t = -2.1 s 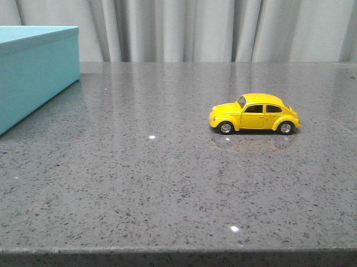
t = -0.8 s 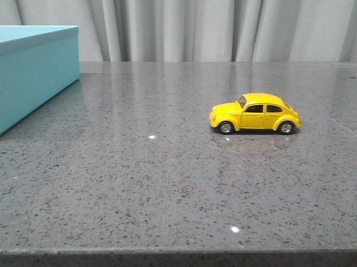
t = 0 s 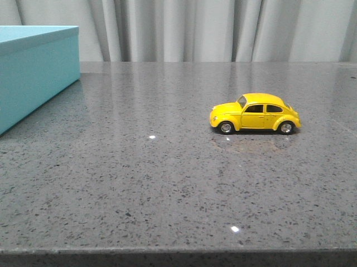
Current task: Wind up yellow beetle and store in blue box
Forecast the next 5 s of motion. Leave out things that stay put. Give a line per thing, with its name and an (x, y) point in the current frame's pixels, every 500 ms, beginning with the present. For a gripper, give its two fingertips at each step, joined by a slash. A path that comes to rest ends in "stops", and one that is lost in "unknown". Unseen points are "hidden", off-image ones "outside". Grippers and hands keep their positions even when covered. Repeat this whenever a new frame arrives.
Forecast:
yellow toy beetle car: (255, 114) (255, 114) (255, 114) (255, 114) (255, 114) (255, 114) (255, 114) (255, 114) (256, 114) (268, 114) (287, 114)
right gripper: outside outside outside outside outside outside (240, 91)/(290, 95) (240, 97)/(289, 101) (241, 104)/(291, 107) (253, 106)/(304, 106) (272, 106)/(324, 104)

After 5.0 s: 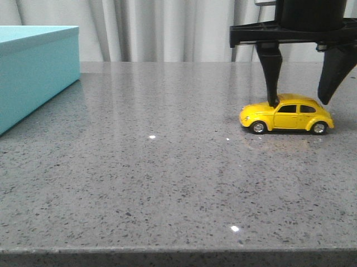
yellow toy beetle car: (287, 114) (327, 114) (297, 113) (151, 107) (73, 103) (73, 103) (73, 103) (73, 103) (73, 103) (73, 103) (64, 93)
left gripper: outside outside outside outside outside outside outside (89, 91)/(88, 82) (84, 116)/(84, 104) (83, 118)/(84, 108) (83, 114)/(84, 107)
right gripper: (272, 106)/(324, 104) (315, 106)/(356, 103) (320, 26)/(356, 24) outside outside outside outside outside outside outside outside

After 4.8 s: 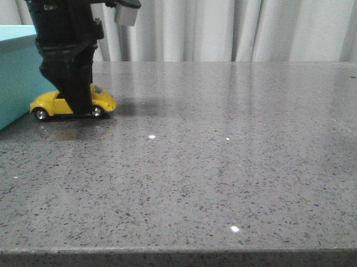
yellow toy beetle car: (74, 102) (49, 80) (25, 59) (1, 38) hidden hidden hidden hidden hidden hidden hidden

